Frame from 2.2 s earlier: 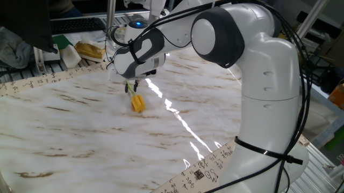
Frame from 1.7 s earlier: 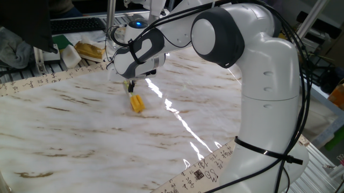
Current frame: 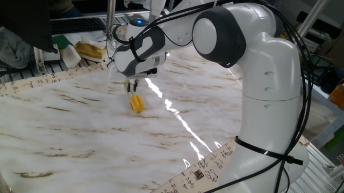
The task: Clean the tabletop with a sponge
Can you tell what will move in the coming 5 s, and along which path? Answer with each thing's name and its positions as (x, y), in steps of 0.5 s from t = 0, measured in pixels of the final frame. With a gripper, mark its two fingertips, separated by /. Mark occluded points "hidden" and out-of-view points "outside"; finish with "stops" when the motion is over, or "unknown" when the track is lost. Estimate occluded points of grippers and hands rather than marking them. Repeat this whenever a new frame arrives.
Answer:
gripper: (132, 91)/(132, 91) (132, 91)/(132, 91) (136, 91)/(127, 91) (139, 93)/(121, 94) (138, 95)/(120, 96) (138, 95)/(120, 96) (138, 95)/(120, 96) (138, 95)/(120, 96) (134, 96)/(124, 96) (131, 94)/(131, 94) (130, 93)/(129, 93)

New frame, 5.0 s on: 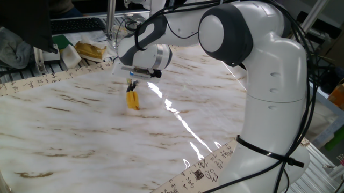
yellow sponge brush with green handle: (132, 96) (131, 96) (127, 93) (129, 95) (130, 97) (131, 99) (133, 100) (137, 99) (139, 99) stops
gripper: (130, 93)/(130, 93) (128, 91)/(127, 91) (125, 89)/(124, 89) (125, 91)/(125, 91) (127, 93)/(127, 93) (129, 94)/(128, 94) (130, 95)/(129, 95) (134, 94)/(134, 93) (135, 94)/(135, 94) stops

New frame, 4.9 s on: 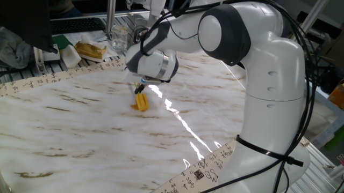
yellow sponge brush with green handle: (141, 99) (142, 99) (144, 99) (142, 99) (140, 100) (135, 101) (133, 101) (134, 99) (136, 97) (138, 95) (139, 91)
gripper: (137, 93)/(137, 93) (139, 93)/(138, 93) (140, 93)/(140, 93) (141, 93)/(140, 93) (139, 93)/(138, 93) (136, 94)/(136, 94) (130, 96)/(130, 96) (130, 96)/(129, 96) (132, 94)/(132, 94) (135, 91)/(135, 91) (136, 89)/(136, 89)

